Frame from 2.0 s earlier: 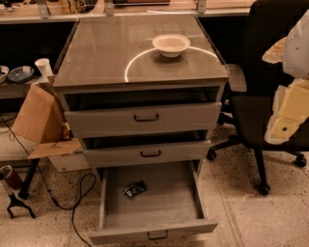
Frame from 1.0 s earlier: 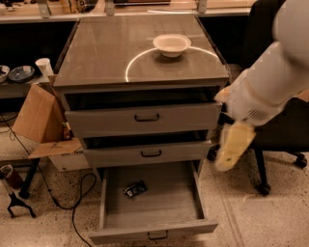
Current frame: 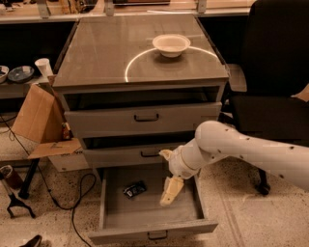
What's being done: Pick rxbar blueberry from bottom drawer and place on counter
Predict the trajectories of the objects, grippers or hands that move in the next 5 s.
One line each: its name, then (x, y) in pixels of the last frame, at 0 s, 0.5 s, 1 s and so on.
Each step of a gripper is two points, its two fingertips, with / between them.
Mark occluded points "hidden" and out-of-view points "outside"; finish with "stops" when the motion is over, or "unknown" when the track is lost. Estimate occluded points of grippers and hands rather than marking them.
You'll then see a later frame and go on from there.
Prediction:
robot gripper with yellow fingers: (164, 204)/(160, 153) (146, 191)/(153, 150) (142, 188)/(150, 150) (143, 189)/(151, 150) (145, 195)/(151, 157) (146, 204)/(151, 166) (146, 212)/(153, 176) (143, 213)/(154, 180) (138, 213)/(150, 181) (133, 212)/(144, 180) (126, 209)/(137, 177)

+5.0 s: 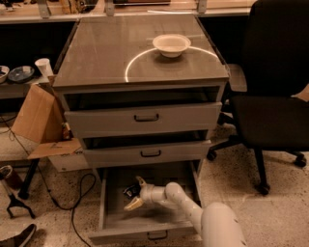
robot gripper with yellow fingers: (126, 209)/(137, 177) (123, 204)/(135, 172) (123, 201)/(135, 170) (125, 200)/(137, 171) (128, 200)/(138, 173) (131, 197)/(138, 176) (133, 191)/(135, 182) (131, 189)/(132, 183) (129, 190)/(131, 184) (130, 192)/(131, 186) (131, 195)/(132, 190)

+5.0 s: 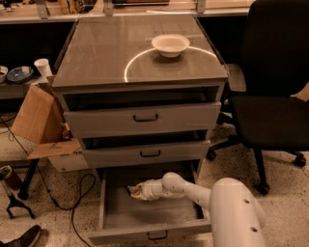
dark blue snack bar: (137, 192) (136, 196) (134, 195) (131, 180) (130, 160) (135, 155) (149, 141) (147, 100) (128, 46) (106, 20) (97, 20)
robot gripper with yellow fingers: (131, 195)/(132, 190) (132, 199)/(131, 193) (130, 199)/(129, 193) (126, 184)/(126, 177) (124, 164)/(123, 156) (129, 160)/(128, 151) (142, 146)/(142, 137) (140, 104)/(141, 95) (120, 50)/(122, 39) (97, 20)/(99, 11) (88, 19)/(89, 10)

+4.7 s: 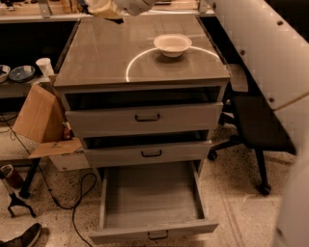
dark blue snack bar: (99, 12) (96, 24) (94, 36) (93, 47) (96, 54) (99, 62) (101, 66) stops
robot gripper with yellow fingers: (89, 11)/(91, 1) (87, 23)/(89, 14) (85, 35)/(87, 28) (85, 45)/(86, 39) (89, 53)/(90, 47) (92, 60)/(93, 55) (94, 68)/(95, 56) (96, 76)/(98, 51) (99, 82)/(102, 40) (106, 65)/(110, 21) (113, 48)/(117, 1)

